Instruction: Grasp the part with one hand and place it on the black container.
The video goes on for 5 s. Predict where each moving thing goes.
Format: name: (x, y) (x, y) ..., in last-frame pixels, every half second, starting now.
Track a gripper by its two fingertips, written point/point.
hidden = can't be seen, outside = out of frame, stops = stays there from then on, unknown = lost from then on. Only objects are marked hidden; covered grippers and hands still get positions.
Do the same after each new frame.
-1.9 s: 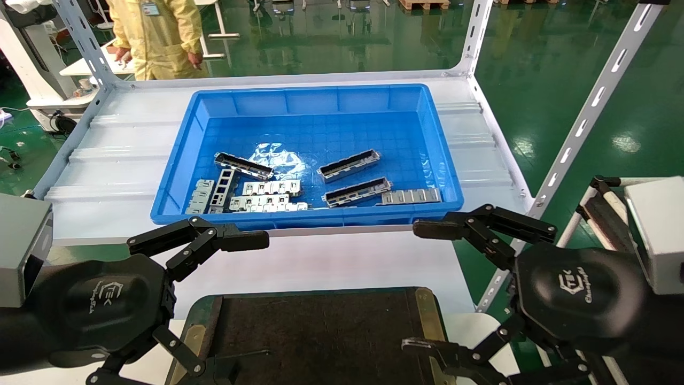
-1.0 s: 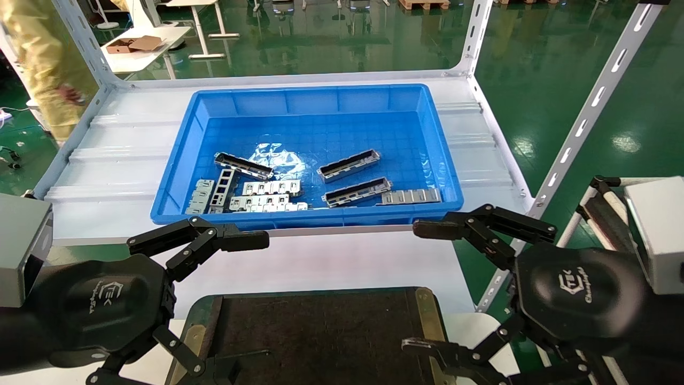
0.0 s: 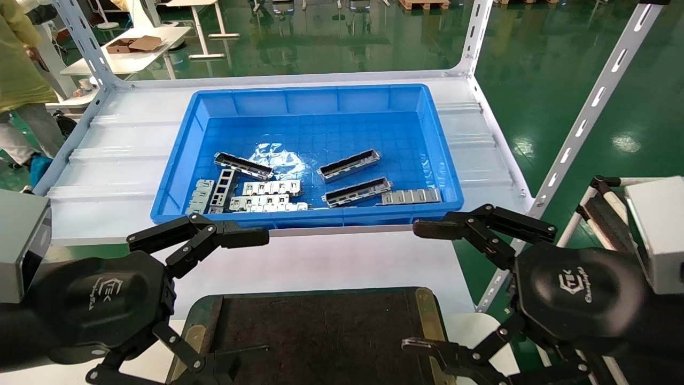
robot's left gripper: (267, 326)/(264, 241) (293, 278)/(282, 208) (326, 212)/(308, 161) (356, 175)/(334, 136) (365, 159)/(340, 127) (360, 160)/(334, 132) (352, 169)/(325, 142) (344, 172)/(317, 147) (341, 171)/(315, 149) (341, 171)/(323, 156) (339, 169)/(331, 163)
robot's right gripper: (443, 331)/(445, 243) (443, 331)/(445, 243) (443, 331)/(445, 243) (443, 331)/(445, 243) (443, 331)/(445, 243) (443, 331)/(445, 243) (443, 331)/(445, 243) (443, 331)/(445, 243) (440, 326)/(442, 246) (431, 310)/(434, 256) (426, 290)/(427, 272)

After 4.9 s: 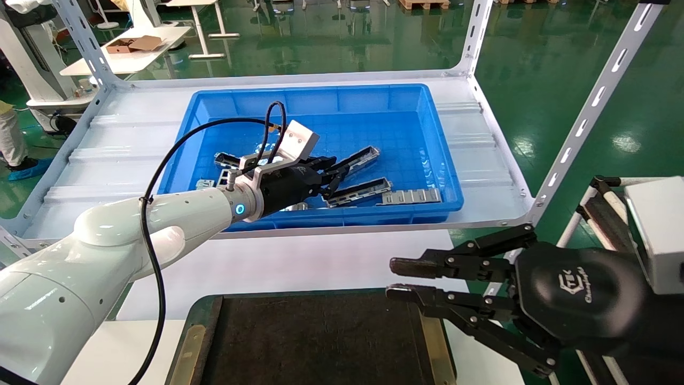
silver metal channel part: (349, 165) (342, 144) (342, 126) (372, 123) (390, 164) (381, 266) (378, 339) (359, 352) (352, 339) (347, 333) (339, 329)
robot's left gripper: (339, 170)/(330, 162) (337, 157)/(330, 152) (331, 128)/(323, 123) (356, 124)/(349, 117) (358, 166)/(352, 157) (346, 270)/(343, 257) (342, 345)/(337, 333) (338, 360)/(331, 352) (338, 352)/(330, 349) (339, 346)/(330, 345) (336, 341)/(327, 341)

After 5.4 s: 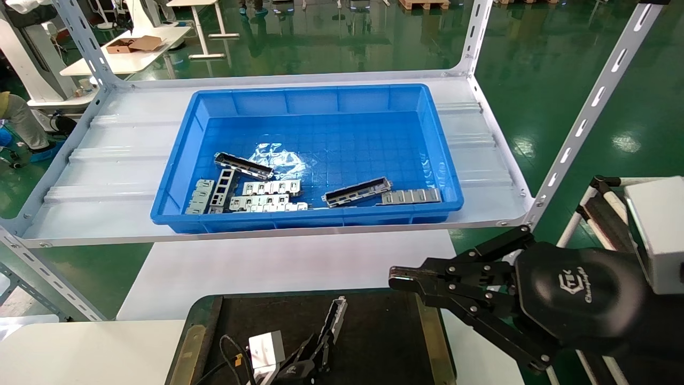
silver metal channel part: (332, 326) (325, 326) (322, 326) (322, 330) (321, 334) (320, 339) (321, 343) stops
robot's left gripper: (327, 340)/(318, 342) (320, 340)/(312, 342) (317, 338)/(309, 341) (318, 343)/(309, 345) (316, 348)/(308, 351) (315, 350)/(306, 353) (318, 348)/(306, 353) (340, 318)/(317, 322) (341, 315)/(309, 309) (312, 348)/(282, 328) (290, 358)/(265, 326)
robot's right gripper: (426, 283)/(426, 279) (426, 283)/(426, 279) (426, 283)/(426, 279) (426, 283)/(426, 279) (426, 283)/(426, 279) (426, 283)/(426, 279) (426, 289)/(427, 273) (430, 308)/(433, 258) (439, 325)/(442, 247) (443, 331)/(445, 243) (443, 331)/(445, 243)

